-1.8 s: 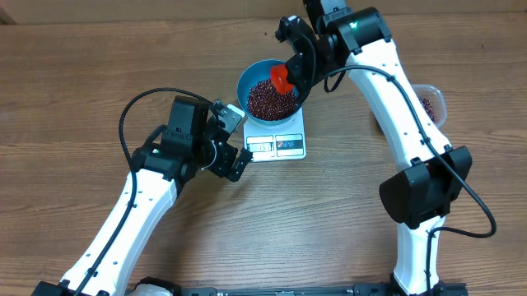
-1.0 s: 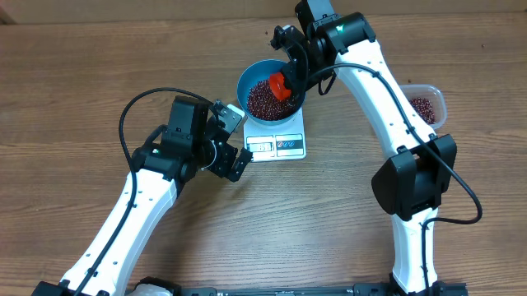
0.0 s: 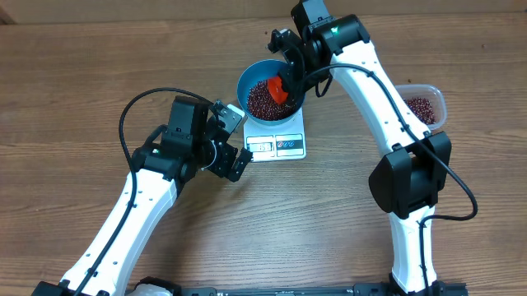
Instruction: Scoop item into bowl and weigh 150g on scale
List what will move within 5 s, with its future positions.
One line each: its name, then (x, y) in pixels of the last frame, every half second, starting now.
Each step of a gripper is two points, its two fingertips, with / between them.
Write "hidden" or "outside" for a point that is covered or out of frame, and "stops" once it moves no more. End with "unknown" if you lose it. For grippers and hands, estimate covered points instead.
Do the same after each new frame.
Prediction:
red scoop with blue handle: (282, 90) (280, 93) (280, 93) (281, 93) (285, 90) (283, 87) (315, 64) (369, 49) (404, 56) (421, 73) (437, 90)
robot's right gripper: (287, 88)/(287, 88) (287, 93)/(287, 93) (287, 93)/(287, 93) (287, 91)/(287, 91) (292, 89)/(292, 89) (291, 85)/(291, 85) (321, 63)/(321, 63) (389, 49)/(389, 49) (437, 65)/(437, 65) (444, 91)/(445, 91) (440, 92)/(440, 92)

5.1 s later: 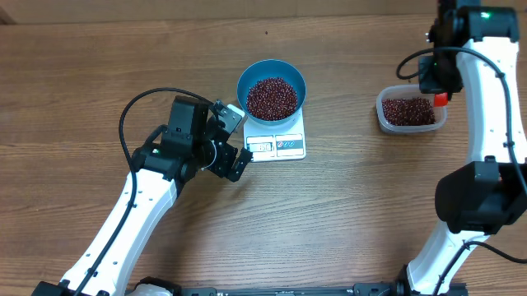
red scoop with blue handle: (441, 94) (427, 88) (405, 81) (419, 74) (427, 76) (417, 91) (405, 104) (405, 118) stops
robot's right gripper: (440, 91)/(440, 91) (433, 87)/(434, 87) (409, 76)/(409, 76) (423, 67)/(423, 67) (437, 73)/(437, 73) (421, 88)/(421, 88) (405, 96)/(415, 118) (399, 113)/(416, 142) (400, 110)/(421, 144) (420, 45)/(449, 83) (433, 39)/(462, 77)

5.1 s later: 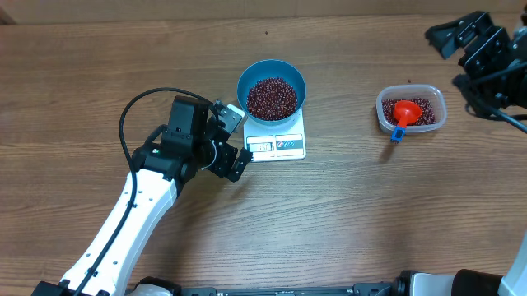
robot's right gripper: (426, 43)/(453, 81) (433, 65)/(476, 88) (439, 112)/(495, 117) (427, 151)/(487, 149) (413, 156)/(468, 156) (399, 156)/(450, 155) (385, 161)/(431, 159) (381, 165)/(426, 164) stops

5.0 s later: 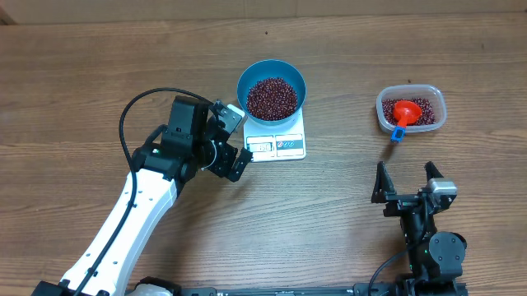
robot's left gripper: (217, 136)/(250, 157) (211, 132)/(246, 153) (171, 121)/(218, 137) (147, 152)/(197, 161) (150, 164)/(197, 170) (154, 171)/(199, 177) stops

